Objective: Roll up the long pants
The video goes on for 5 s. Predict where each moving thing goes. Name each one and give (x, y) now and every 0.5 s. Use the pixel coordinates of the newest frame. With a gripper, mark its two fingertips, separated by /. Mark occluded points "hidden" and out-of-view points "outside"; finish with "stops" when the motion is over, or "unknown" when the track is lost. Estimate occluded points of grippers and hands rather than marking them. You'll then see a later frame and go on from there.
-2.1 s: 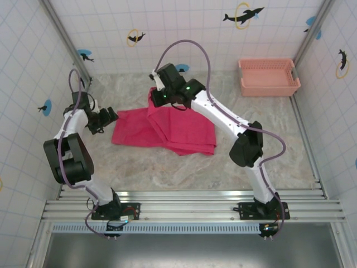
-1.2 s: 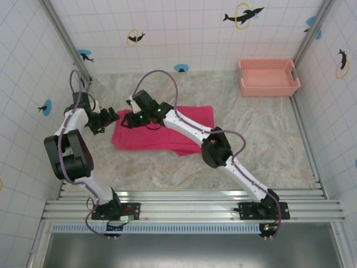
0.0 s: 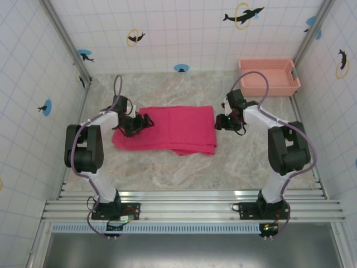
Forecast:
pink long pants: (166, 129) (170, 128) (174, 127) (178, 126) (178, 124) (178, 123) (178, 123) (175, 124) (172, 125) (170, 124) (168, 123)
robot's left gripper: (140, 132)/(153, 125) (144, 131)/(158, 124) (150, 117)/(164, 112) (168, 101)/(181, 96) (172, 97)/(185, 92) (159, 88)/(172, 83) (136, 114)/(152, 110) (121, 127)/(140, 128) (114, 137)/(134, 140) (122, 138)/(141, 142) (125, 137)/(143, 140)
robot's right gripper: (215, 127)/(226, 127) (206, 128)/(215, 129) (207, 140)/(209, 140) (193, 161)/(199, 161) (168, 158)/(179, 155) (202, 166)/(205, 151) (197, 166)/(197, 155) (181, 163)/(181, 160) (159, 161)/(160, 160) (156, 147)/(157, 147) (152, 147)/(152, 147)

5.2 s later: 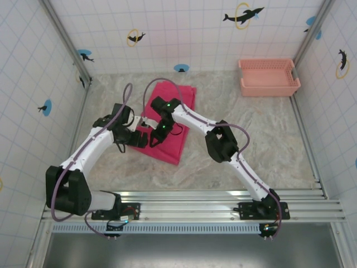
pink long pants: (167, 122) (168, 118) (174, 111) (176, 106) (176, 106) (176, 105) (176, 104) (176, 106) (172, 122) (172, 126) (173, 126)
robot's left gripper: (129, 140)/(147, 143) (136, 141)/(153, 143) (141, 133)/(157, 133) (140, 133)/(157, 132) (140, 133)/(157, 132) (140, 132)/(157, 132) (140, 132)/(157, 132) (140, 131)/(156, 132) (129, 116)/(147, 118) (126, 128)/(144, 132) (136, 133)/(153, 136)
robot's right gripper: (152, 146)/(152, 146) (153, 142)/(153, 142) (157, 134)/(164, 130) (159, 127)/(166, 119) (172, 155)/(174, 144) (171, 146)/(171, 135) (168, 136)/(168, 133) (169, 138)/(169, 136) (165, 154)/(166, 152) (160, 146)/(160, 145) (166, 141)/(167, 141)

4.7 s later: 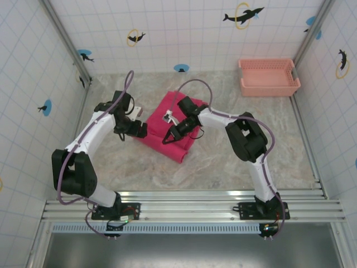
pink long pants: (172, 126) (173, 126) (178, 123) (181, 120) (182, 119) (182, 116) (179, 120) (172, 127) (171, 126) (175, 122) (177, 121)
robot's left gripper: (128, 131)/(146, 135) (140, 135)/(157, 138) (144, 137)/(161, 139) (146, 135)/(162, 136) (146, 134)/(162, 136) (146, 134)/(162, 136) (144, 133)/(160, 135) (131, 116)/(149, 118) (132, 120)/(149, 122) (139, 123)/(156, 126) (153, 124)/(169, 126)
robot's right gripper: (163, 143)/(164, 142) (167, 141)/(168, 140) (175, 138)/(180, 135) (167, 150)/(173, 136) (170, 161)/(173, 148) (171, 149)/(172, 144) (175, 147)/(176, 144) (165, 157)/(165, 156) (162, 140)/(162, 140) (170, 133)/(171, 133) (176, 134)/(177, 134)

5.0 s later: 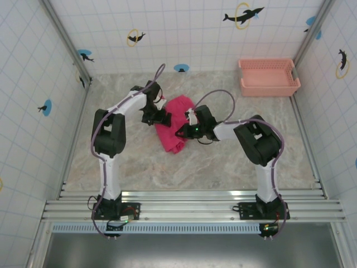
pink long pants: (177, 121) (178, 121) (179, 120) (179, 119) (179, 116) (176, 119) (167, 122) (167, 122) (168, 123) stops
robot's left gripper: (154, 124)/(169, 126) (155, 125)/(171, 126) (155, 125)/(171, 126) (155, 125)/(171, 127) (156, 123)/(172, 125) (153, 117)/(169, 119) (144, 110)/(162, 113) (146, 121)/(163, 124) (150, 121)/(167, 122) (152, 117)/(163, 117) (157, 118)/(160, 118)
robot's right gripper: (176, 134)/(177, 134) (172, 134)/(184, 126) (163, 153)/(172, 140) (164, 150)/(172, 138) (170, 141)/(174, 134) (165, 141)/(168, 137) (159, 136)/(162, 136) (159, 131)/(160, 132) (160, 132)/(161, 133) (161, 135)/(162, 136) (166, 141)/(171, 140)

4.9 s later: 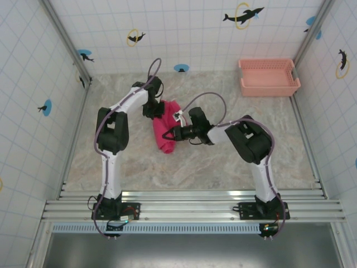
pink long pants: (169, 125) (170, 124) (170, 122) (170, 120) (165, 119) (160, 118) (159, 119) (161, 116) (164, 113) stops
robot's left gripper: (157, 118)/(160, 118) (157, 118)/(160, 118) (157, 118)/(160, 118) (157, 117)/(160, 117) (155, 116)/(160, 116) (137, 110)/(152, 108) (135, 117)/(153, 116) (142, 116)/(159, 115) (148, 114)/(165, 116) stops
robot's right gripper: (163, 137)/(166, 137) (162, 156)/(172, 144) (153, 152)/(161, 138) (157, 140)/(161, 134) (159, 137)/(160, 136) (152, 128)/(153, 128) (154, 128)/(154, 129) (157, 126)/(157, 127) (159, 130)/(167, 133) (173, 129)/(188, 127) (171, 127)/(182, 128)

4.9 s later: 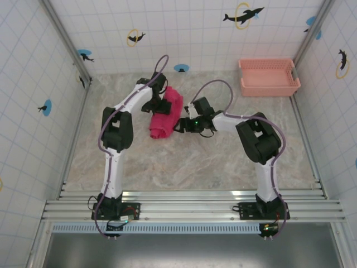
pink long pants: (166, 112) (166, 111) (166, 109) (167, 111) (170, 118) (173, 117) (177, 115) (191, 92) (209, 78) (234, 77) (258, 76)
robot's left gripper: (151, 113)/(167, 115) (151, 113)/(168, 115) (151, 113)/(167, 115) (152, 114)/(169, 115) (146, 117)/(162, 115) (154, 120)/(168, 115) (153, 120)/(167, 116) (153, 126)/(167, 122) stops
robot's right gripper: (174, 129)/(186, 129) (164, 121)/(173, 126) (161, 126)/(163, 127) (168, 128)/(168, 129) (176, 131)/(177, 131) (176, 135)/(177, 135) (183, 121)/(184, 121) (193, 95)/(195, 95) (214, 67)/(215, 67) (228, 60)/(229, 60) (247, 59)/(248, 59)

